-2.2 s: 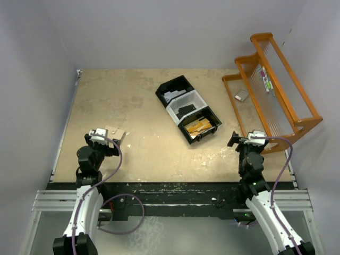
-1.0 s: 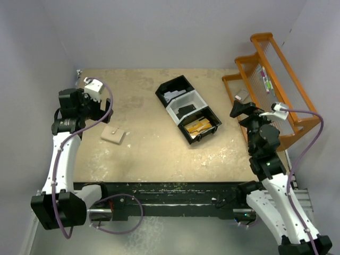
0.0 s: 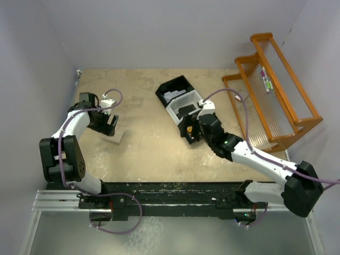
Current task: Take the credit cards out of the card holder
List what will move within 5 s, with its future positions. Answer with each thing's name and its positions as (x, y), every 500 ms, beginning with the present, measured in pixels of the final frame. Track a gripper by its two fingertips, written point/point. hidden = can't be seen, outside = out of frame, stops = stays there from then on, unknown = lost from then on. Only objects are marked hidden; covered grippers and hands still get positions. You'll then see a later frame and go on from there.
beige card holder: (113, 135) (113, 135) (113, 135) (113, 135) (113, 135) (114, 135) (120, 134) (130, 134) (137, 139) (140, 141) (142, 141)
robot's left gripper: (99, 129)/(113, 135) (102, 129)/(109, 131) (102, 129)/(110, 131) (94, 127)/(101, 128) (101, 131)/(105, 131) (106, 131)/(106, 131) (112, 127)/(112, 127) (125, 127)/(125, 127) (134, 134)/(134, 134) (136, 136)/(136, 136) (138, 137)/(138, 137)
robot's right gripper: (180, 126)/(197, 124) (164, 136)/(182, 130) (160, 138)/(177, 131) (159, 139)/(176, 132) (159, 140)/(175, 133) (158, 141)/(174, 134) (155, 144)/(170, 136) (154, 141)/(165, 130) (147, 145)/(153, 131) (148, 139)/(153, 125) (142, 140)/(143, 127)

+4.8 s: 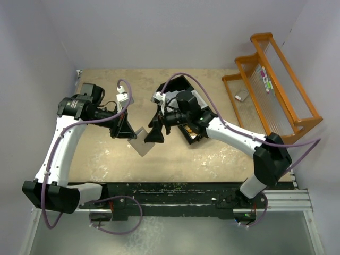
beige card holder: (142, 141) (142, 141) (144, 140) (147, 137) (150, 134) (148, 126) (144, 115) (143, 111) (142, 112) (138, 110) (130, 105)
robot's left gripper: (137, 137)/(137, 137) (138, 137)/(138, 137) (134, 127)/(139, 139) (126, 124)/(135, 140) (127, 126)/(135, 142) (129, 127)/(137, 143) (132, 124)/(139, 141) (134, 122)/(139, 136) (138, 119)/(139, 126) (137, 121)/(137, 123) (127, 115)/(128, 116)
robot's right gripper: (145, 140)/(148, 127) (141, 139)/(140, 128) (144, 136)/(144, 136) (147, 133)/(147, 132) (152, 131)/(152, 130) (148, 118)/(148, 117) (145, 108)/(145, 108) (147, 107)/(147, 106) (146, 107)/(146, 106) (140, 108)/(140, 106) (130, 99)/(148, 95)

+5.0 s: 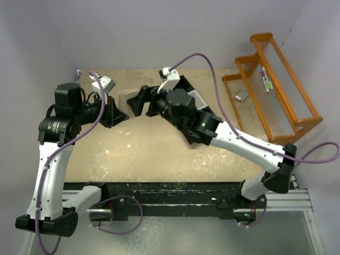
beige card holder: (130, 105) (127, 105) (125, 104) (126, 107) (130, 109) (132, 113) (133, 114) (135, 117) (137, 120) (139, 123) (143, 125)
robot's left gripper: (126, 115)/(128, 116) (124, 115)/(126, 116) (123, 115)/(125, 116) (121, 116)/(123, 117) (125, 119)/(126, 120) (127, 123)/(129, 124) (129, 124)/(130, 126) (130, 126)/(131, 128) (130, 126)/(131, 128) (120, 113)/(132, 128) (119, 116)/(132, 131)
robot's right gripper: (129, 100)/(147, 96) (130, 105)/(139, 103) (131, 103)/(134, 103) (144, 102)/(144, 102) (155, 98)/(167, 97) (138, 106)/(150, 96) (143, 114)/(149, 107) (147, 118)/(149, 113) (144, 123)/(144, 122) (148, 116)/(148, 116) (149, 115)/(149, 115)

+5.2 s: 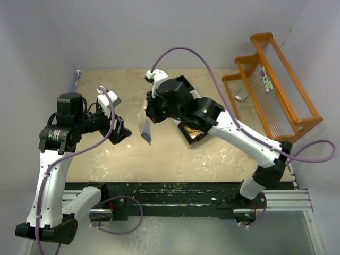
beige card holder: (144, 125) (136, 128) (129, 132) (125, 135) (129, 128) (135, 121) (137, 119) (137, 118) (137, 120) (137, 123) (138, 126)
robot's left gripper: (119, 117)/(132, 132) (117, 119)/(130, 133) (115, 120)/(121, 125) (120, 124)/(122, 125) (127, 122)/(127, 122) (133, 114)/(133, 114) (134, 114)/(134, 114) (134, 114)/(134, 114) (134, 115)/(134, 115) (134, 117)/(135, 117) (134, 115)/(135, 120)
robot's right gripper: (146, 113)/(146, 112) (131, 119)/(131, 119) (129, 117)/(129, 117) (122, 125)/(123, 125) (143, 120)/(155, 111) (154, 137)/(159, 123) (153, 139)/(153, 128) (149, 133)/(150, 126) (147, 122)/(148, 115) (144, 118)/(144, 110) (141, 116)/(141, 116)

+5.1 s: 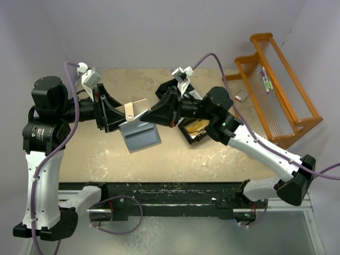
beige card holder: (138, 126) (140, 128) (140, 131) (139, 133) (139, 133) (140, 132) (139, 132) (138, 130) (136, 130) (135, 135) (137, 137)
robot's left gripper: (132, 111)/(135, 120) (122, 113)/(130, 133) (120, 116)/(129, 131) (126, 122)/(132, 132) (134, 128)/(134, 128) (135, 126)/(135, 127) (122, 115)/(127, 121) (108, 105)/(120, 116) (110, 118)/(126, 136) (112, 113)/(129, 126) (126, 120)/(131, 127)
robot's right gripper: (141, 116)/(141, 116) (142, 120)/(142, 120) (139, 124)/(139, 124) (137, 130)/(137, 130) (136, 137)/(138, 129) (139, 134)/(139, 133) (136, 133)/(137, 132) (136, 131)/(136, 130) (133, 131)/(134, 130) (131, 136)/(132, 135) (134, 138)/(134, 138)

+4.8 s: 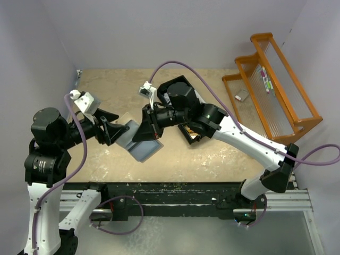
beige card holder: (137, 137) (138, 138) (137, 133) (137, 130) (138, 126) (136, 124) (134, 122) (135, 122) (129, 123) (126, 130) (129, 130)
robot's left gripper: (120, 115)/(129, 126) (132, 128)/(133, 129) (133, 123)/(134, 123) (135, 122)/(135, 122) (135, 120)/(135, 121) (135, 121)/(135, 122) (135, 120)/(135, 120) (122, 113)/(132, 129) (117, 120)/(130, 134) (123, 128)/(129, 134) (129, 129)/(129, 130)
robot's right gripper: (133, 139)/(134, 138) (135, 139)/(136, 137) (152, 148)/(153, 143) (153, 145)/(154, 142) (153, 136)/(154, 134) (148, 129)/(150, 125) (146, 127)/(146, 125) (143, 125)/(144, 125) (135, 127)/(136, 126) (134, 135)/(135, 134) (138, 135)/(141, 133)

